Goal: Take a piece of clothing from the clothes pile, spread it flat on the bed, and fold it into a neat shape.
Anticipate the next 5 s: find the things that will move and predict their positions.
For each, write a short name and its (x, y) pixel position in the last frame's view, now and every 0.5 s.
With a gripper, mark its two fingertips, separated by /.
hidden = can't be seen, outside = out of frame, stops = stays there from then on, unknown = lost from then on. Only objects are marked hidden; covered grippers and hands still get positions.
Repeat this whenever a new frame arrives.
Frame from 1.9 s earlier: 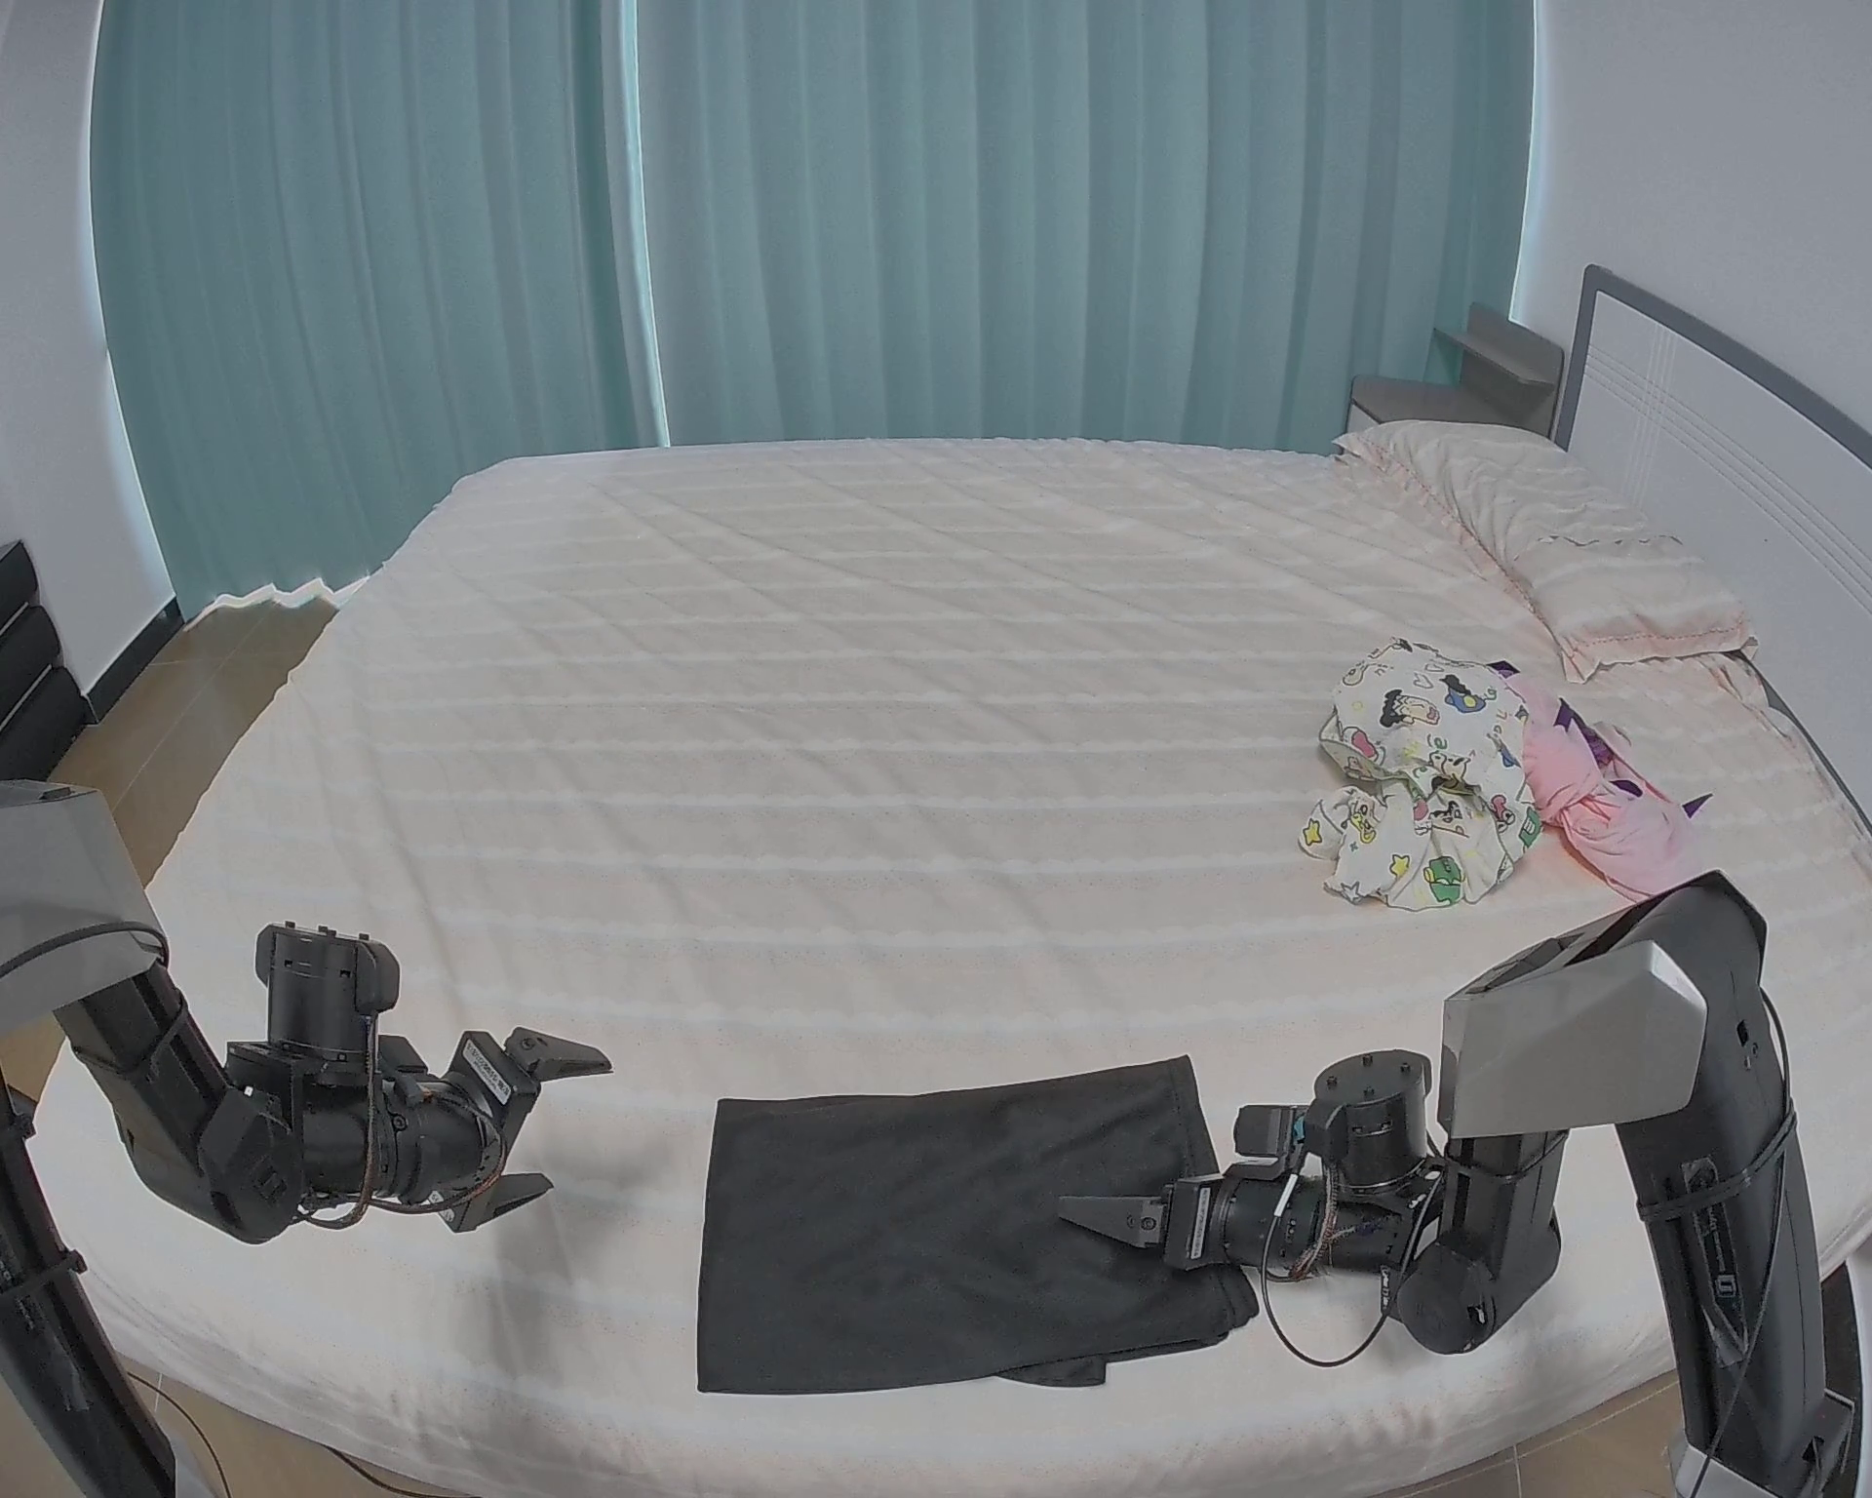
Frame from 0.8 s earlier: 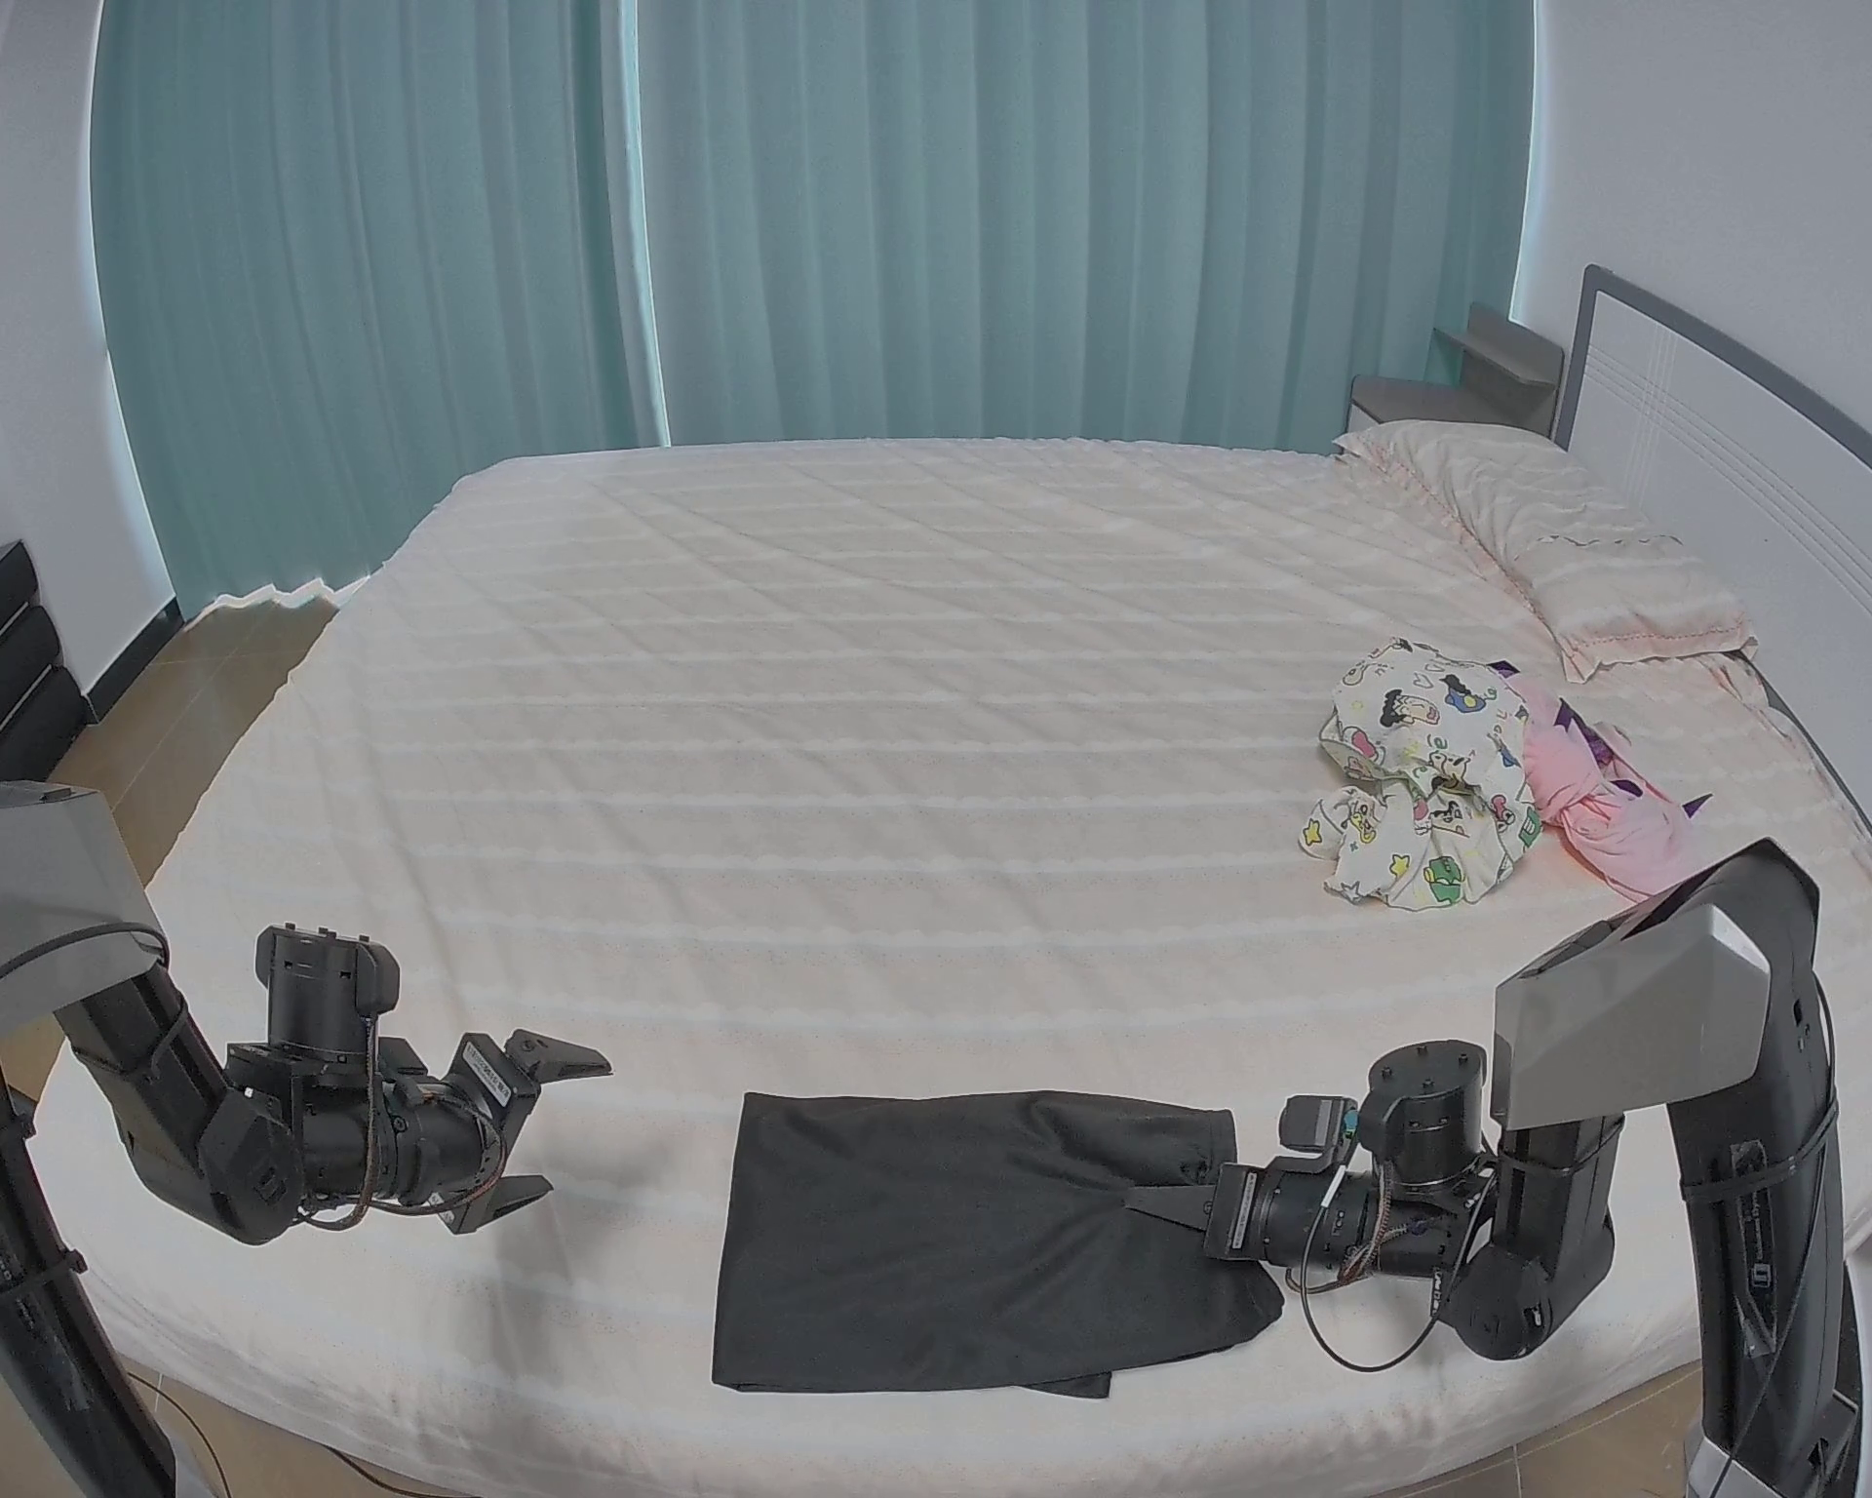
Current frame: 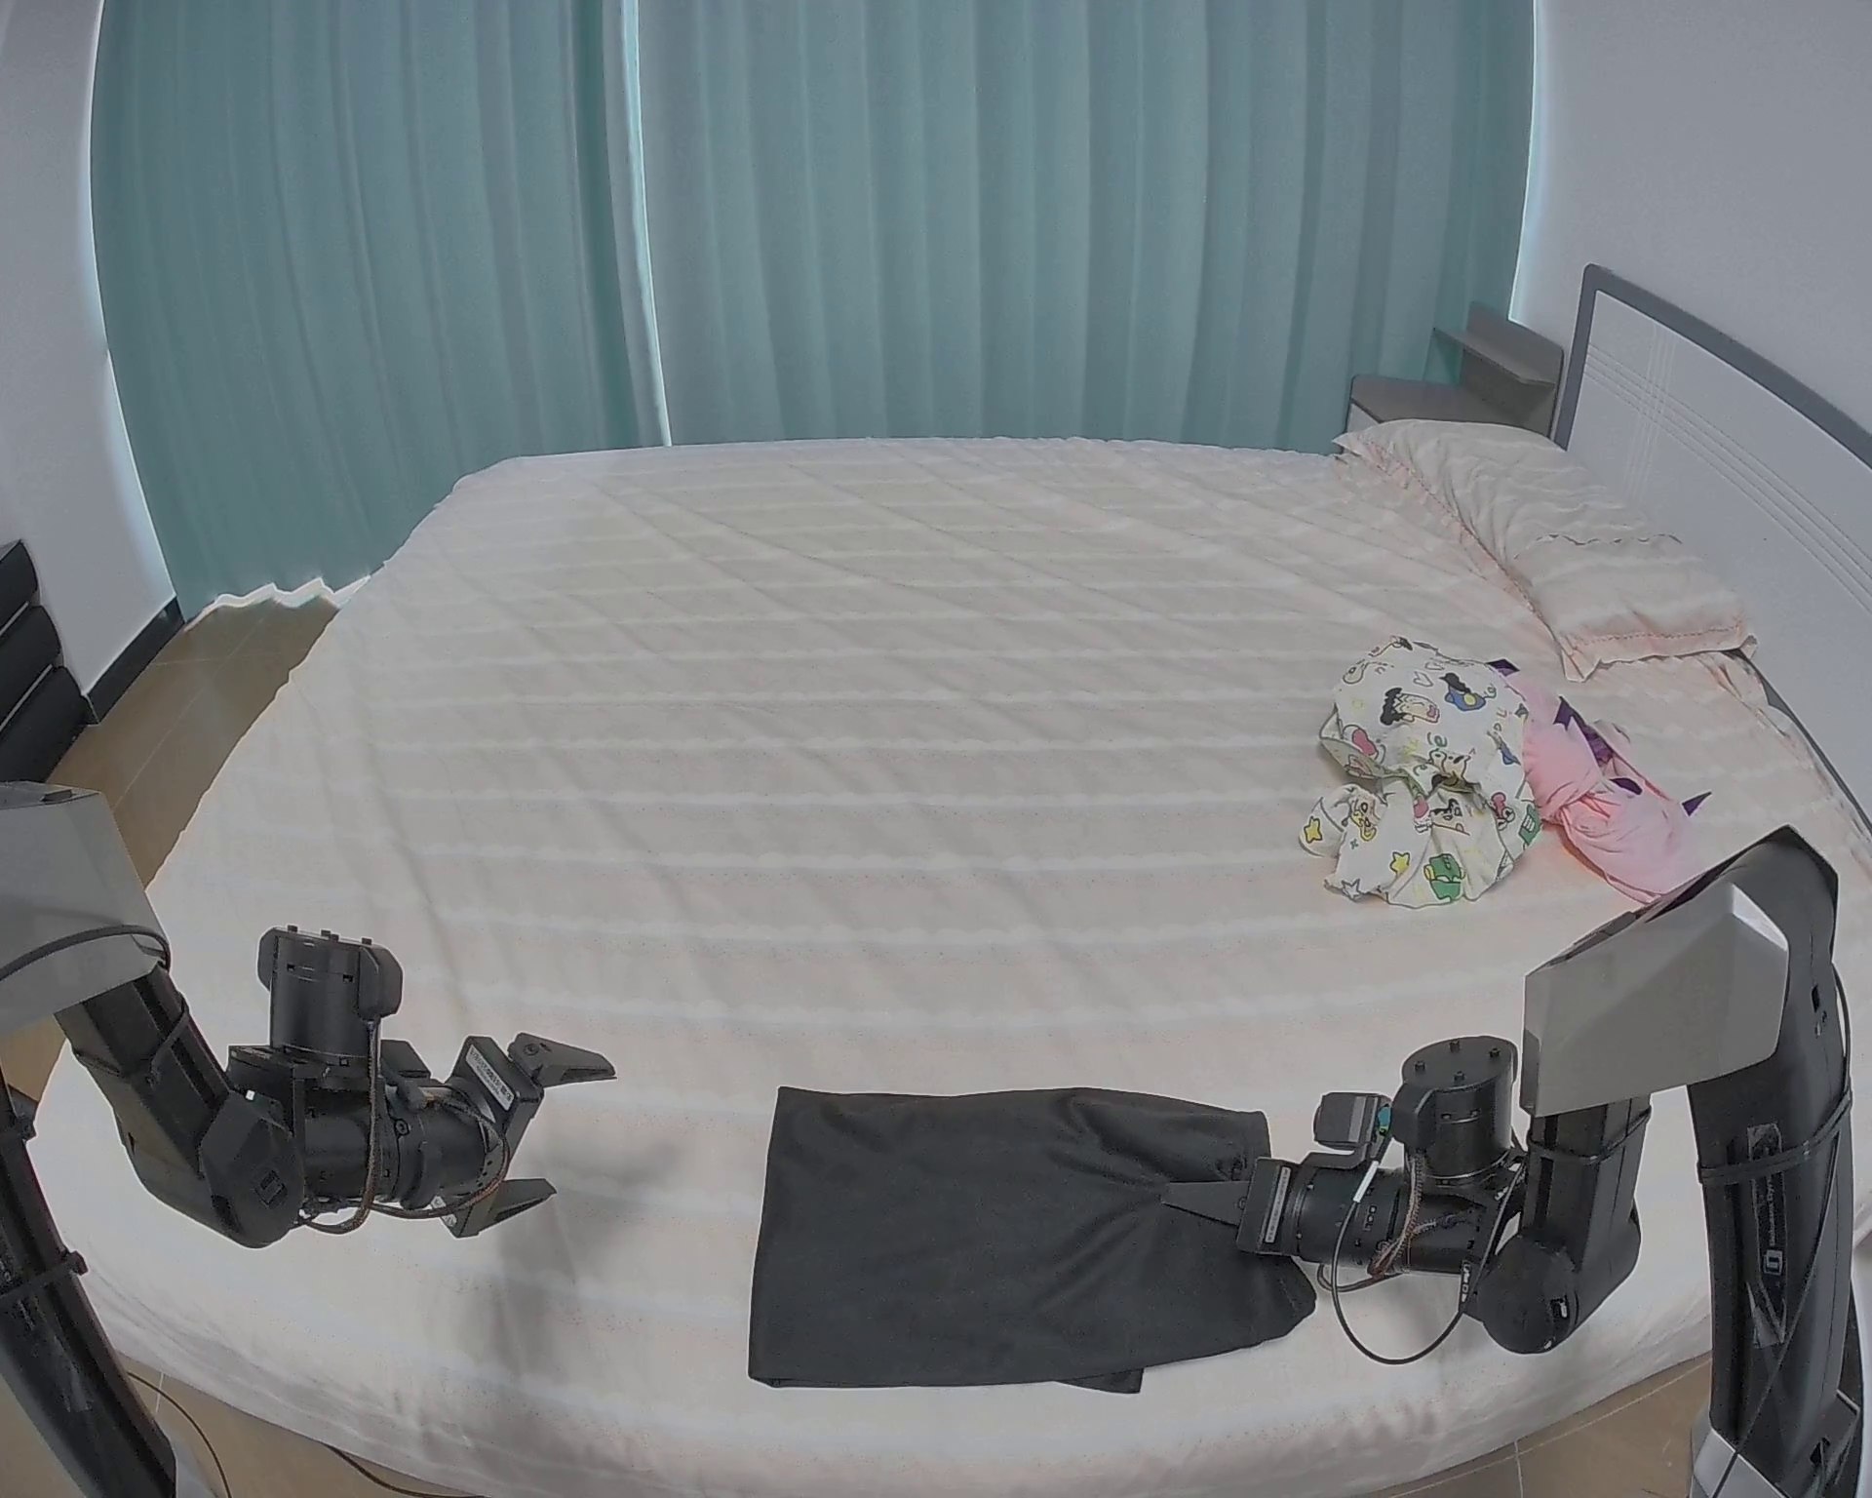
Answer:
robot's right gripper: (1170, 1187)/(1178, 1188) (1178, 1192)/(1186, 1194) (1191, 1197)/(1199, 1198) (1192, 1200)/(1200, 1201) (1196, 1200)/(1204, 1201) (1176, 1206)/(1224, 1207) (1223, 1125)/(1297, 1142) (1211, 1136)/(1270, 1155) (1261, 1124)/(1265, 1126) (1255, 1110)/(1291, 1128) (1255, 1112)/(1325, 1145)

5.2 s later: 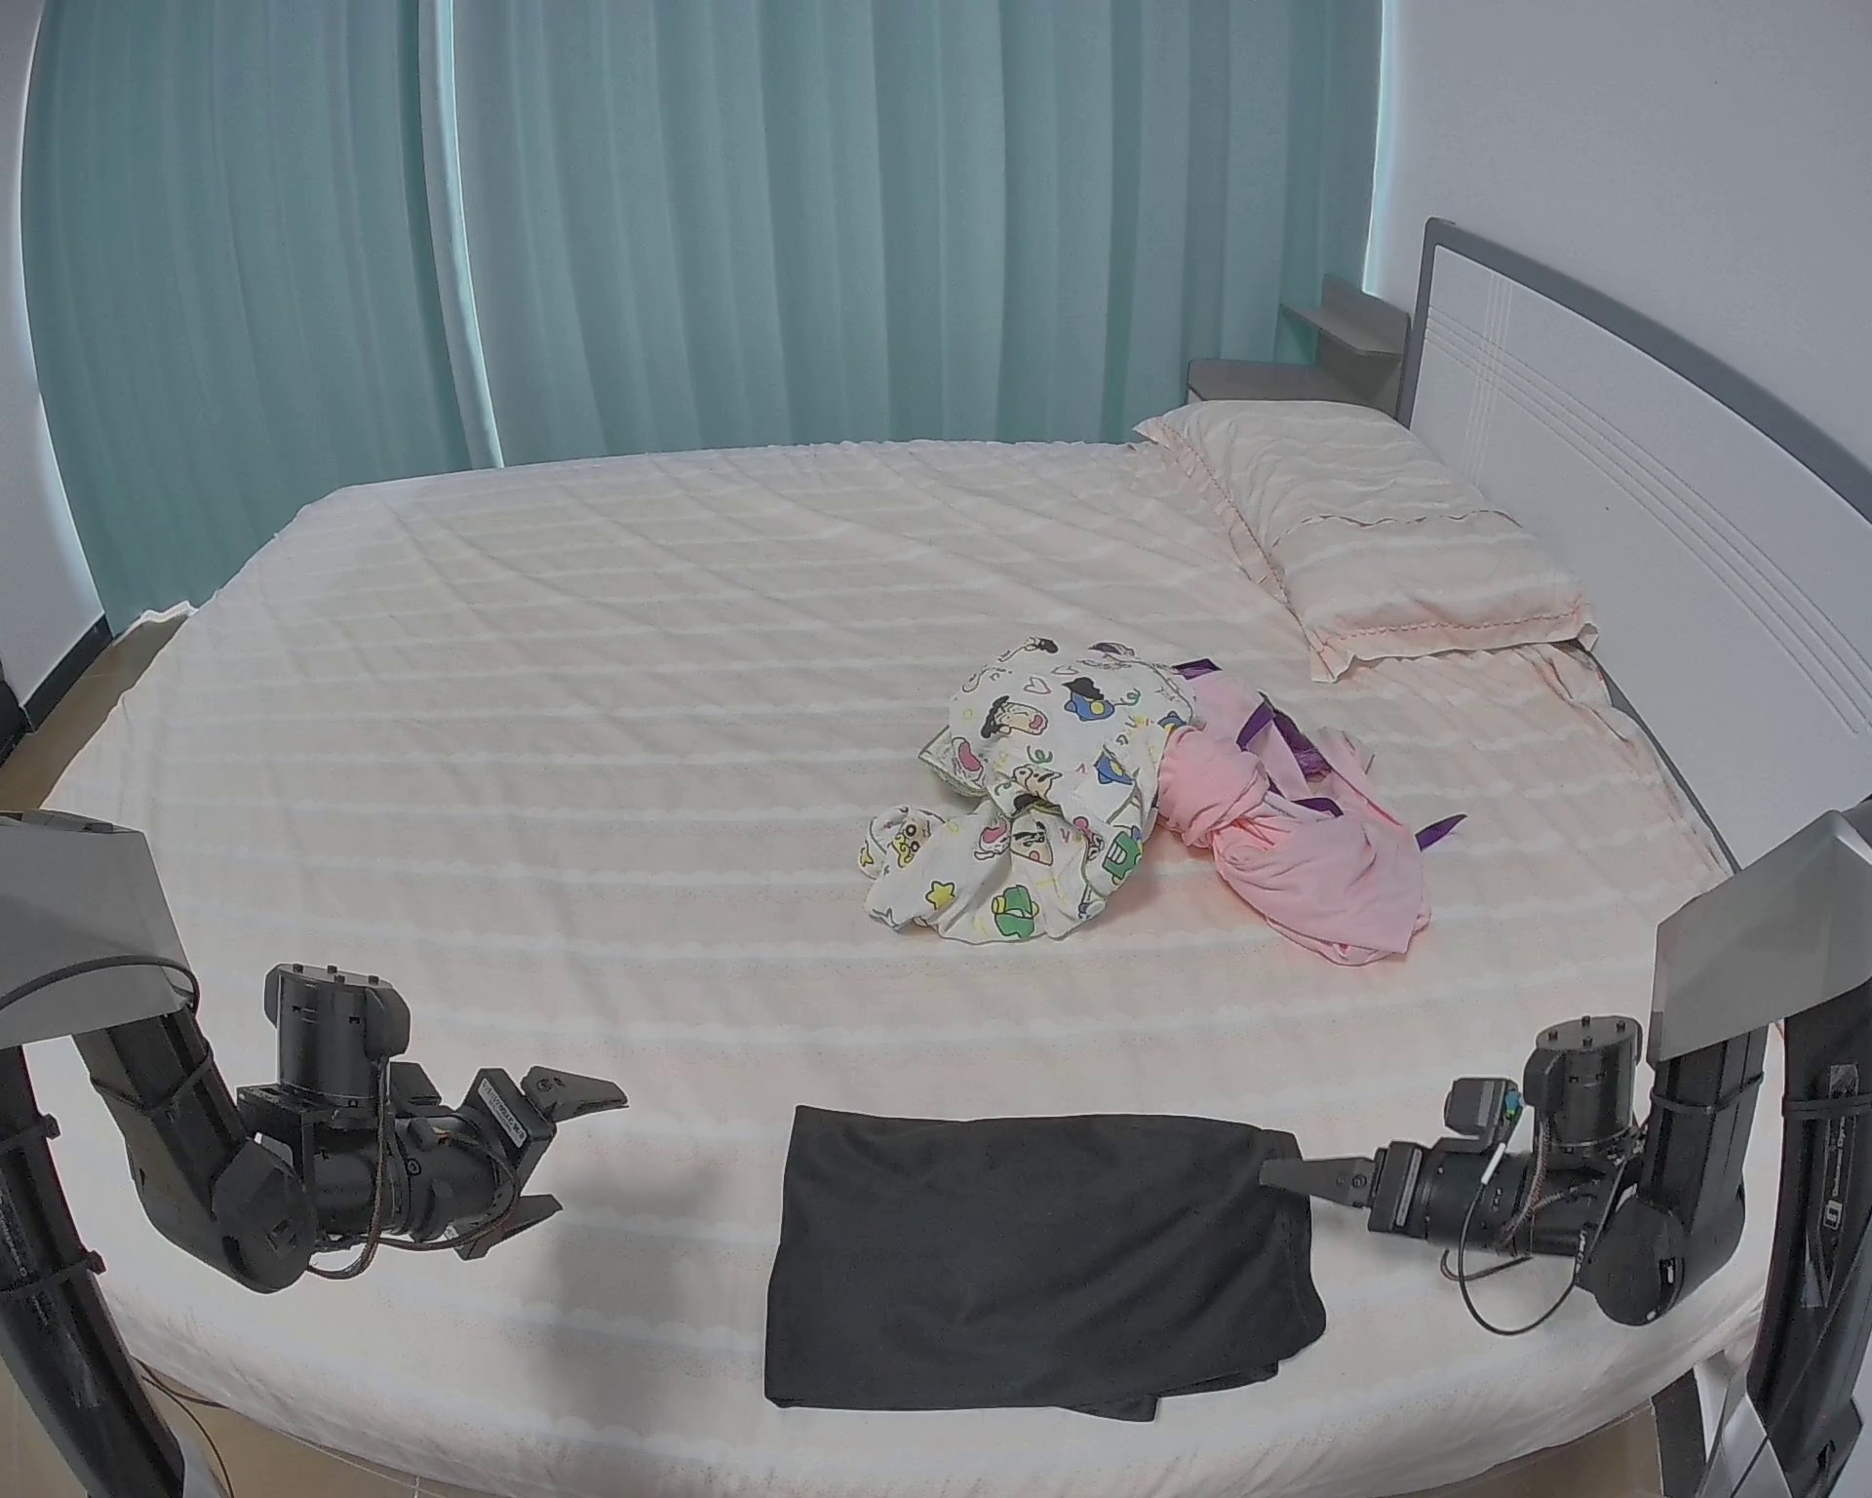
robot's left gripper: (556, 1201)/(621, 1098) (557, 1203)/(622, 1100) (558, 1202)/(622, 1099) (557, 1201)/(622, 1098) (545, 1190)/(608, 1085) (434, 1056)/(496, 950) (262, 1051)/(340, 990) (115, 1133)/(203, 1126) (54, 1227)/(170, 1272) (76, 1226)/(204, 1305) (84, 1230)/(214, 1314)
robot's right gripper: (1267, 1167)/(1339, 1188) (1255, 1309)/(1335, 1306) (1296, 1328)/(1301, 1328) (1298, 1334)/(1315, 1332) (1304, 1267)/(1392, 1266) (1415, 1087)/(1504, 1098) (1564, 1096)/(1652, 1100) (1693, 1223)/(1770, 1192) (1751, 1260)/(1837, 1197) (1734, 1299)/(1848, 1178) (1777, 1243)/outside

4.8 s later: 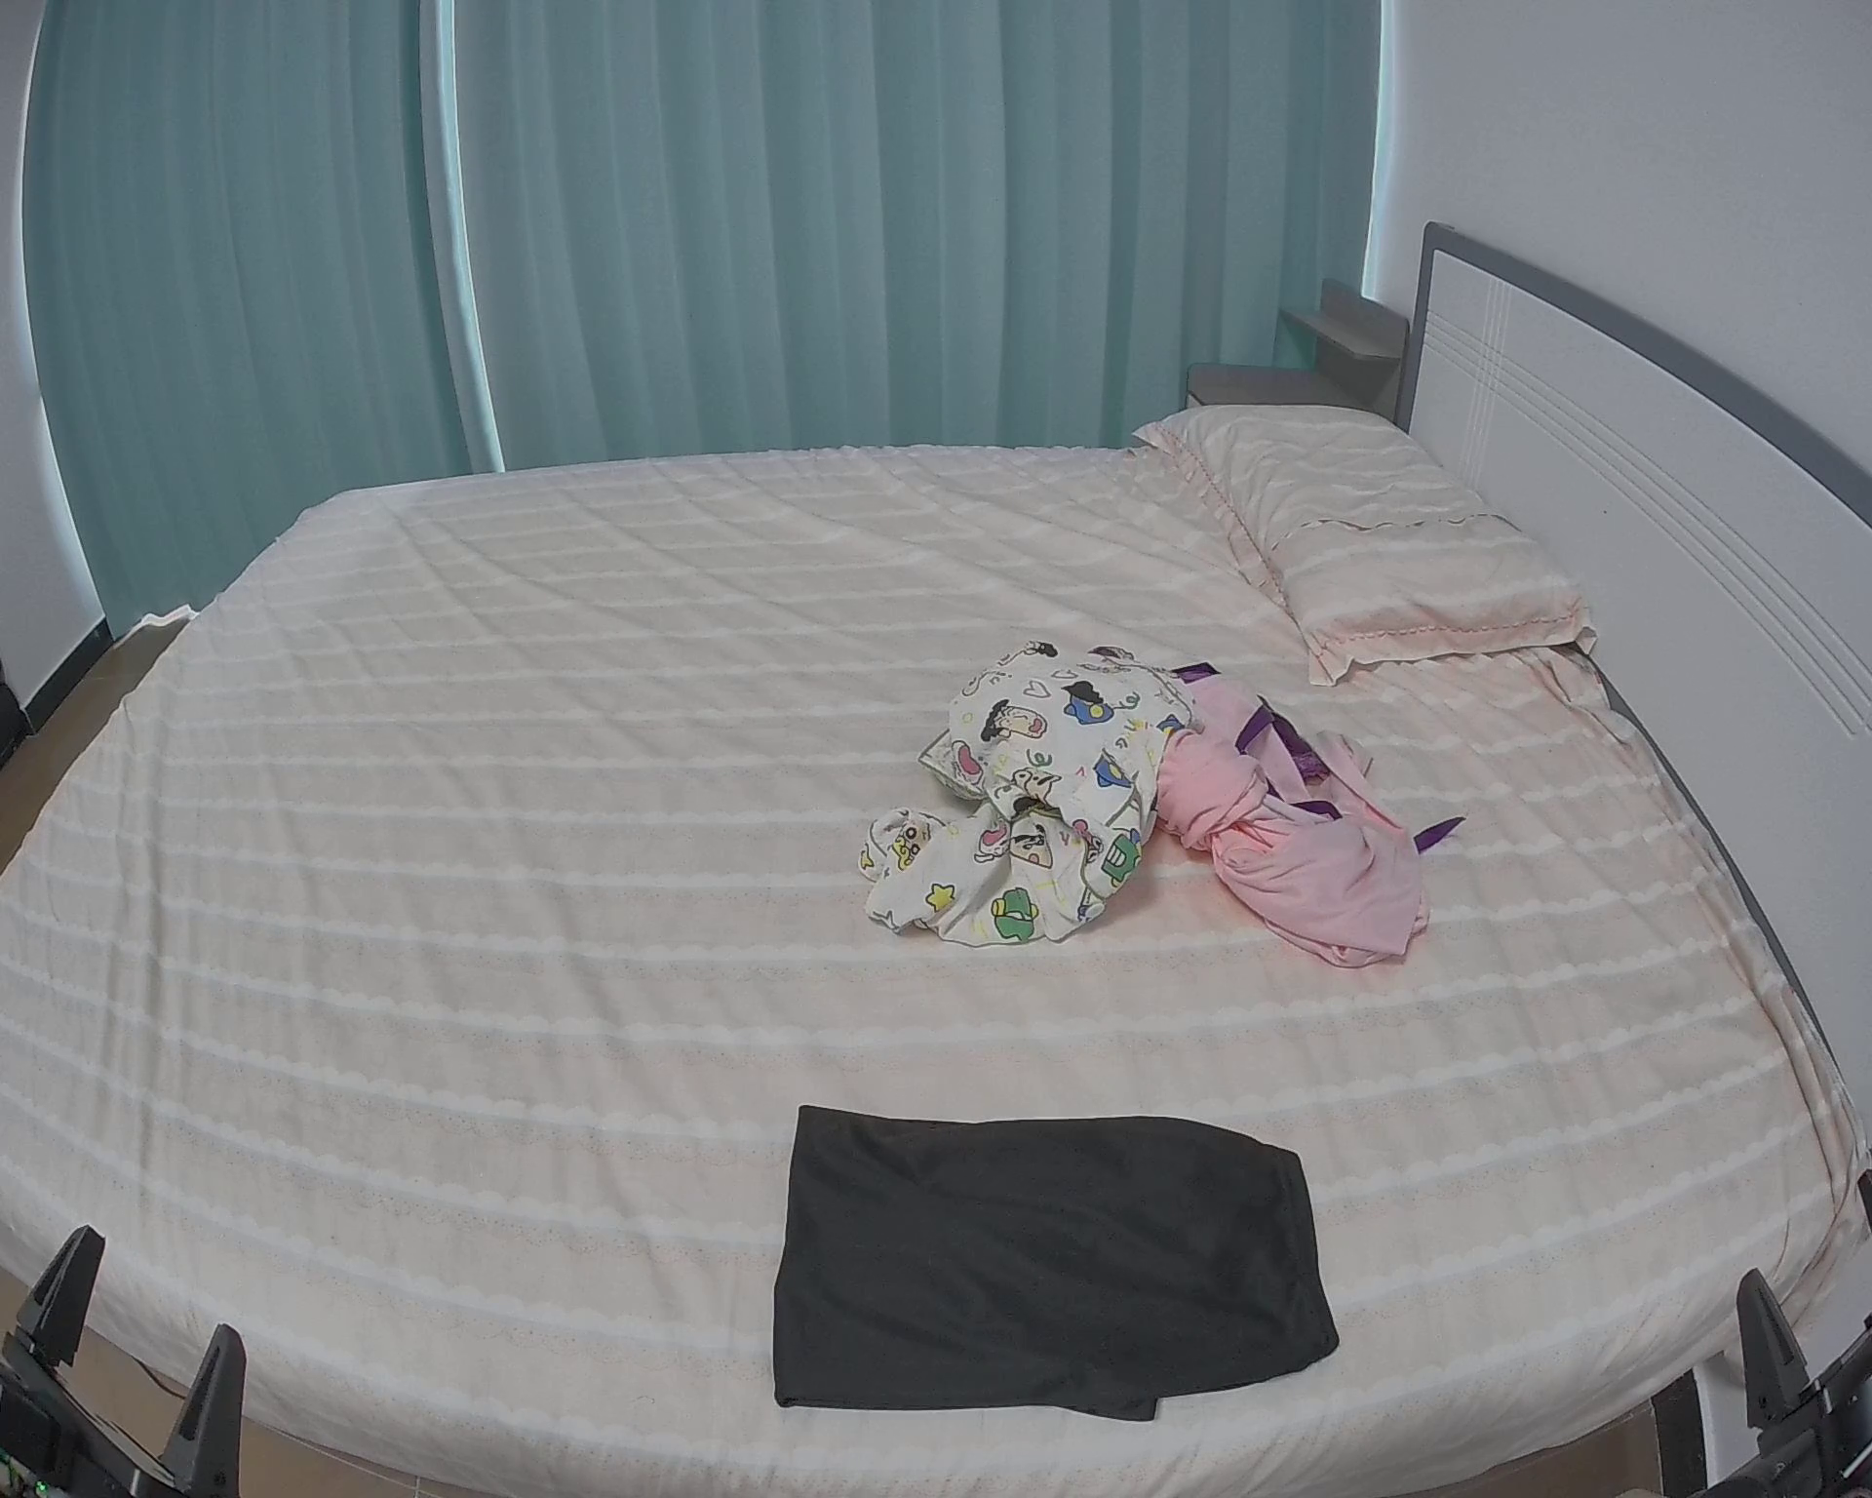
robot's left gripper: (94, 1233)/(226, 1327) (45, 1228)/(166, 1273) (87, 1246)/(223, 1321) stops
robot's right gripper: (1755, 1268)/(1864, 1175) (1784, 1235)/outside (1740, 1293)/(1848, 1180) (1749, 1275)/(1850, 1187) stops

